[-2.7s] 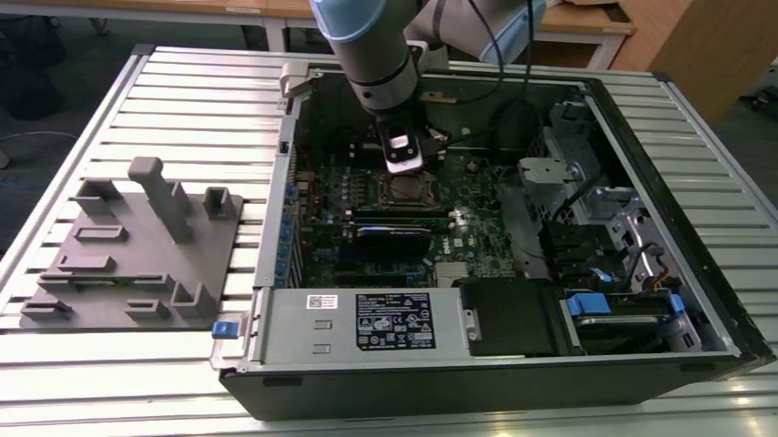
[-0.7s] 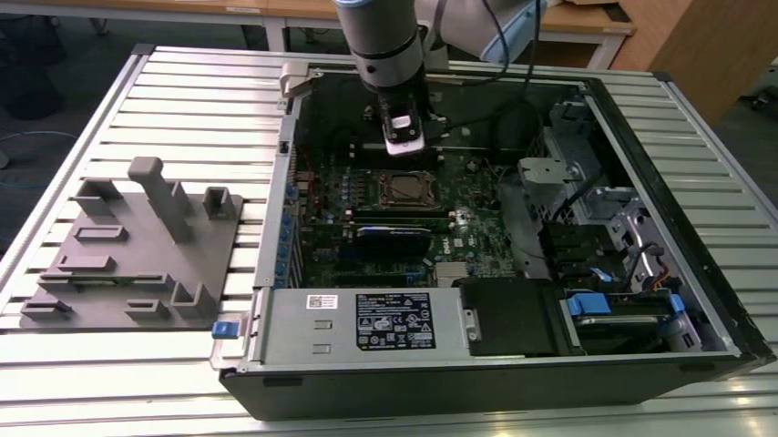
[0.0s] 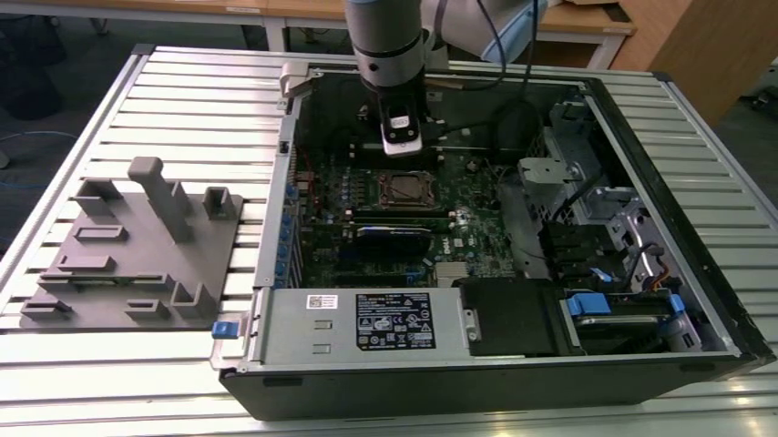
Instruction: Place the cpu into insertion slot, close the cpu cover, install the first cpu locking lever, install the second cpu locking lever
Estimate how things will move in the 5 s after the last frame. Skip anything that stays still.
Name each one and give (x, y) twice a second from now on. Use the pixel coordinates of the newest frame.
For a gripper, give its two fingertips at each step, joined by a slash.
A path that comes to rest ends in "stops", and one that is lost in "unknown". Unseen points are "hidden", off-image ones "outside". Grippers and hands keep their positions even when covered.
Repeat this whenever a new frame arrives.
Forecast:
gripper: (406, 168)/(406, 168) (406, 169)/(406, 169) (404, 177)/(404, 177) (404, 180)/(404, 180) (407, 181)/(407, 181) (408, 182)/(408, 182) (408, 180)/(407, 180) (408, 180)/(407, 180) (400, 181)/(400, 181) stops

